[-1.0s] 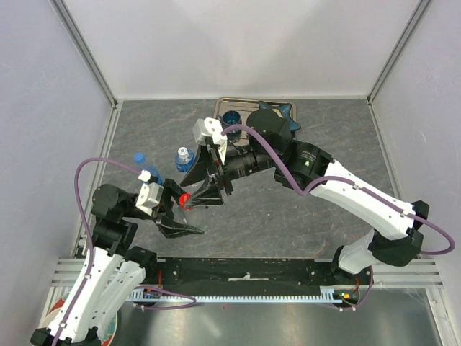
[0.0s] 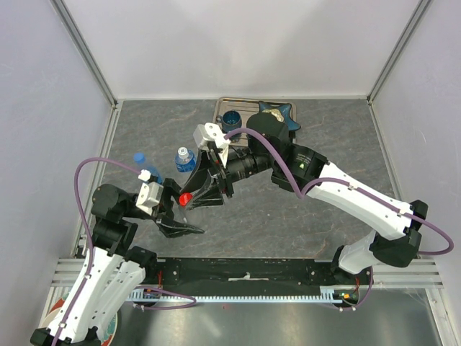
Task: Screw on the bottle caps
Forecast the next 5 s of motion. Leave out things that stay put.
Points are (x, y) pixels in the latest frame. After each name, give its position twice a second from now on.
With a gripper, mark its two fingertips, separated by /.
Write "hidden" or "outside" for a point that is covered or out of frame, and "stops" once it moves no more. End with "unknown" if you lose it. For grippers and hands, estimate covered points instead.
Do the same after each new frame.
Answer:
clear bottle with red cap: (186, 210) (187, 203) hidden hidden (180, 182) (183, 183) (186, 186) (189, 186) (195, 183) (194, 185) (186, 200)
robot's left gripper: (208, 207)/(204, 229) (208, 204)/(205, 225) (200, 182)/(206, 200) (195, 180)/(204, 195) (189, 173)/(200, 187) (196, 179)/(204, 194) (197, 180)/(204, 196) (200, 187)/(205, 205) (182, 176)/(196, 204) (151, 165)/(175, 189) (154, 164)/(178, 187)
robot's right gripper: (185, 207)/(181, 194) (184, 201)/(182, 191) (183, 181)/(187, 172) (179, 174)/(188, 167) (180, 186)/(194, 173) (181, 180)/(192, 168) (180, 180)/(190, 167) (172, 177)/(178, 168) (196, 163)/(203, 156) (183, 177)/(188, 171) (172, 192)/(177, 185)

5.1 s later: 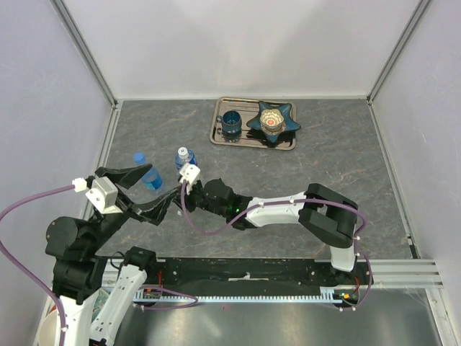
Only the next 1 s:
robot's right gripper: (170, 196)/(175, 189) (173, 201)/(179, 193) (176, 210)/(189, 193)

